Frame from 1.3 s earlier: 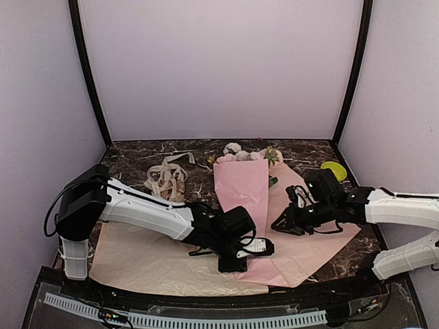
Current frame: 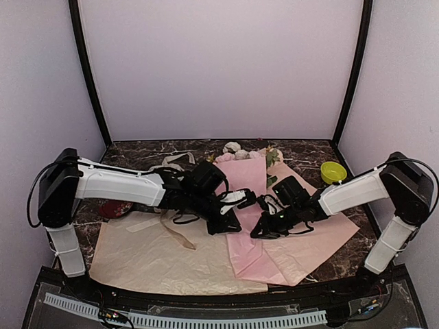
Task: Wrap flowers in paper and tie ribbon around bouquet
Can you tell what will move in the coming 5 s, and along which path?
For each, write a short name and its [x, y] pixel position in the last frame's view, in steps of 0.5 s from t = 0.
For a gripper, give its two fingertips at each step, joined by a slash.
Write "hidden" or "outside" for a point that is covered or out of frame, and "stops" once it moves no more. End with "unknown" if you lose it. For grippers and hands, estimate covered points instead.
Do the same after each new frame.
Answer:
robot's left gripper: [239, 227]/[240, 231] [227, 234]/[229, 238] [212, 196]/[218, 201] [205, 187]/[214, 186] [212, 186]/[219, 184] [213, 185]/[219, 183] [216, 186]/[216, 186] [215, 185]/[215, 185] [214, 183]/[214, 183] [202, 172]/[209, 173] [203, 167]/[207, 168]
robot's right gripper: [253, 235]/[255, 235] [253, 235]/[255, 235] [253, 234]/[255, 235] [252, 235]/[254, 235] [252, 234]/[255, 234] [251, 235]/[254, 234] [253, 239]/[257, 236] [244, 255]/[247, 250] [240, 265]/[242, 261] stops

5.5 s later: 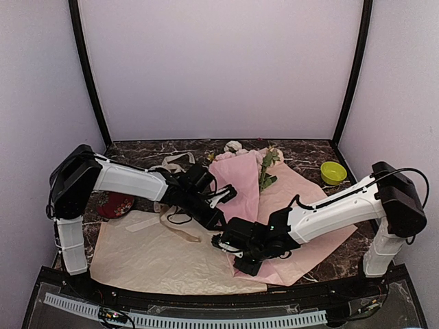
robot's left gripper: [225, 228]/[226, 229] [208, 208]/[209, 208] [218, 194]/[219, 195] [214, 197]/[215, 198] [200, 173]/[201, 173] [241, 188]/[245, 192] [244, 194]/[248, 198] stops
robot's right gripper: [240, 265]/[242, 261] [240, 265]/[242, 262] [240, 265]/[242, 262] [240, 265]/[242, 262] [240, 265]/[242, 262] [240, 265]/[242, 262] [240, 264]/[242, 260] [273, 207]/[285, 206] [331, 224]/[347, 247] [330, 224]/[339, 242] [326, 219]/[328, 225]

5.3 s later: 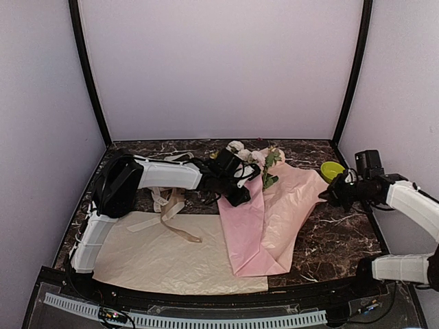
pink wrapping paper: [265, 212] [255, 214] [250, 212] [250, 215] [250, 215] [249, 215] [247, 213] stops
robot's left gripper: [245, 197]/[249, 201] [246, 197]/[250, 201] [246, 197]/[250, 201] [243, 198]/[247, 200] [233, 184]/[238, 186] [224, 198]/[230, 201] [227, 198]/[232, 200] [218, 188]/[224, 190] [211, 188]/[216, 191] [223, 187]/[227, 191] [226, 193]/[226, 193]
robot's right gripper: [320, 196]/[320, 196] [268, 167]/[269, 167] [238, 176]/[238, 176] [227, 209]/[227, 210] [239, 223]/[239, 223] [231, 209]/[232, 209] [217, 201]/[217, 201] [224, 213]/[224, 213] stops

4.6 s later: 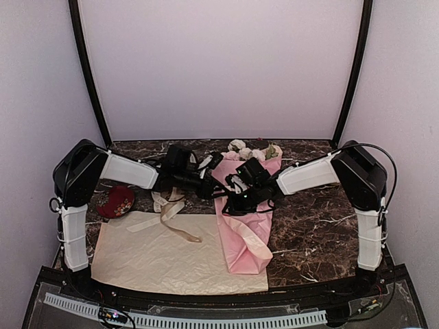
robot's left gripper: [224, 188]/[228, 193] [224, 192]/[224, 192] [217, 195]/[218, 195] [217, 195]/[217, 195] [215, 196]/[216, 196] [216, 193]/[217, 194] [215, 194]/[215, 194] [215, 194]/[215, 194] [213, 191]/[216, 192] [206, 170]/[215, 171] [215, 201]/[227, 204]
robot's right gripper: [224, 213]/[224, 213] [223, 213]/[228, 213] [242, 202]/[254, 202] [252, 263]/[268, 259] [263, 258]/[264, 258] [252, 272]/[254, 271] [232, 279]/[245, 265] [256, 242]/[256, 242] [237, 262]/[238, 262] stops

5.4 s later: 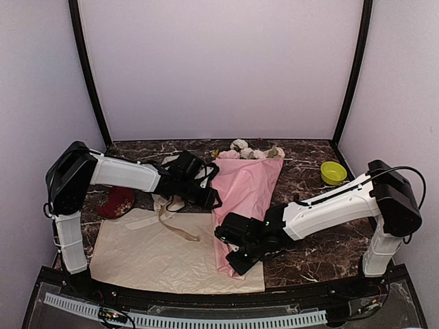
robot's left gripper: [211, 202]/[220, 204] [211, 202]/[211, 202] [204, 205]/[204, 205] [205, 205]/[205, 205] [206, 201]/[207, 202] [205, 200]/[206, 200] [206, 197]/[208, 197] [190, 177]/[199, 179] [207, 188]/[215, 190] [208, 205]/[214, 206] [208, 206]/[213, 206]
robot's right gripper: [236, 264]/[236, 264] [236, 264]/[236, 263] [236, 264]/[238, 262] [226, 261]/[228, 258] [226, 269]/[228, 267] [238, 212]/[244, 210] [222, 217]/[228, 215] [223, 221]/[228, 220] [221, 221]/[226, 220] [220, 214]/[229, 213] [259, 216]/[279, 225]

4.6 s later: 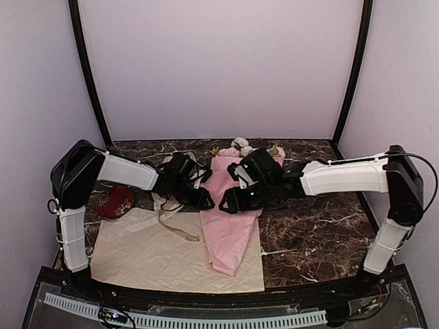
tan ribbon: [172, 204] [172, 204] [172, 204] [172, 204] [172, 204] [172, 204] [172, 204] [171, 205] [166, 194] [125, 133] [55, 125]
robot's left gripper: [207, 205]/[213, 206] [208, 205]/[214, 206] [208, 205]/[214, 206] [210, 205]/[215, 206] [206, 197]/[214, 199] [170, 185]/[179, 186] [159, 210]/[167, 211] [154, 212]/[163, 213] [158, 203]/[158, 203] [94, 45]/[94, 45] [34, 3]/[35, 3]
robot's right gripper: [222, 207]/[237, 205] [255, 212]/[274, 222] [239, 199]/[253, 210] [239, 201]/[246, 208] [243, 203]/[244, 204] stops

